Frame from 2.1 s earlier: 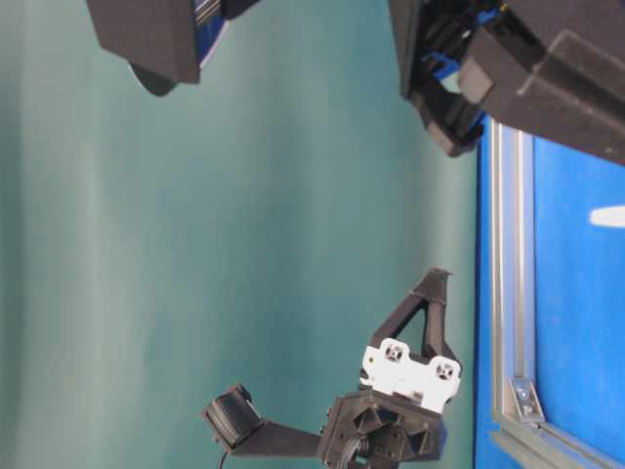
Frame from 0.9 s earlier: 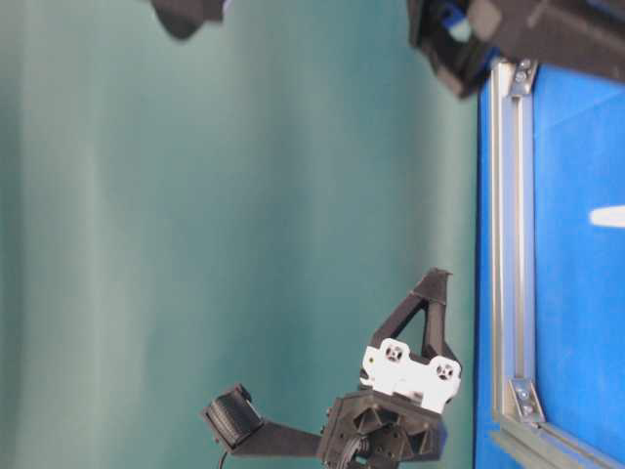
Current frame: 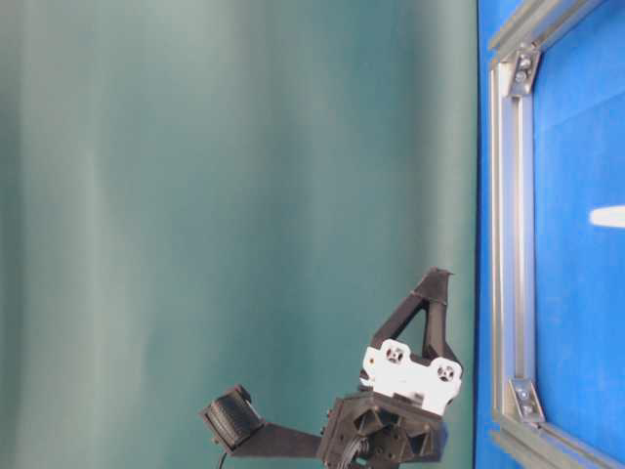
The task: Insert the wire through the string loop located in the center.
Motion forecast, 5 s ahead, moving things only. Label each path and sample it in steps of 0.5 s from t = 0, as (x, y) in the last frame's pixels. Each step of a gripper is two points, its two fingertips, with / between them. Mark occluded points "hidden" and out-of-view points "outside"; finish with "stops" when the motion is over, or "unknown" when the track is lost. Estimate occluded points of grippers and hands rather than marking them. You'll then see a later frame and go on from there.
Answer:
black USB cable: hidden (619, 115) (614, 131) (614, 131) (614, 131) (614, 131) (614, 131) (614, 131) (619, 155) (622, 210) (623, 277)
right gripper: outside (613, 51)/(621, 42) (606, 55)/(614, 46) (605, 55)/(614, 46) (605, 55)/(614, 46) (605, 55)/(614, 46) (605, 55)/(614, 46) (605, 55)/(614, 46) (614, 84)/(621, 76) (622, 137)/(623, 129) (623, 192)/(623, 185)

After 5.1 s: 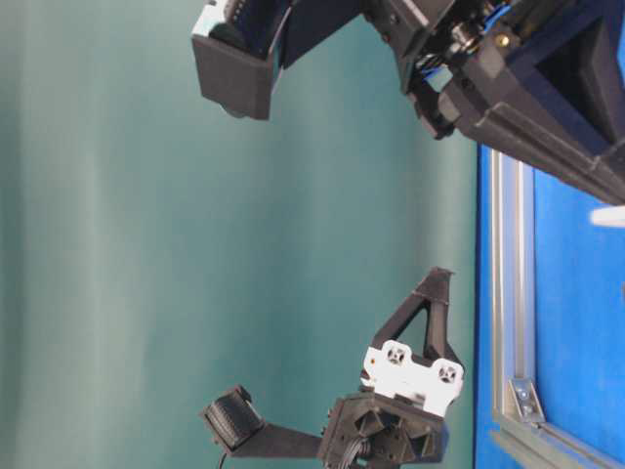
left gripper: (445, 272)/(439, 269) (472, 261)/(464, 257) (523, 278)/(510, 272) (567, 293)/(549, 283) (586, 295)/(550, 278) (612, 297)/(558, 276) (623, 302)/(599, 279) (623, 304)/(622, 281) stops

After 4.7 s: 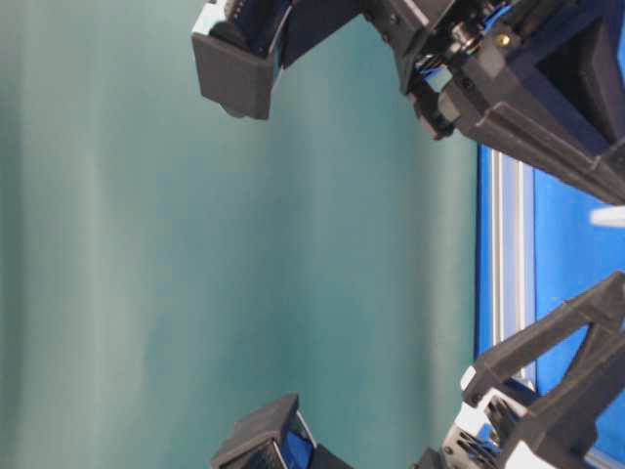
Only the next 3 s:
left gripper: (623, 300)/(623, 278) (623, 300)/(623, 278) (623, 287)/(623, 279) (623, 287)/(623, 279) (623, 314)/(623, 307) outside outside
right gripper: (623, 203)/(623, 196) (623, 203)/(623, 196) (623, 202)/(623, 193) (623, 202)/(623, 193) (603, 197)/(623, 157) (560, 150)/(623, 102) (551, 146)/(623, 97)

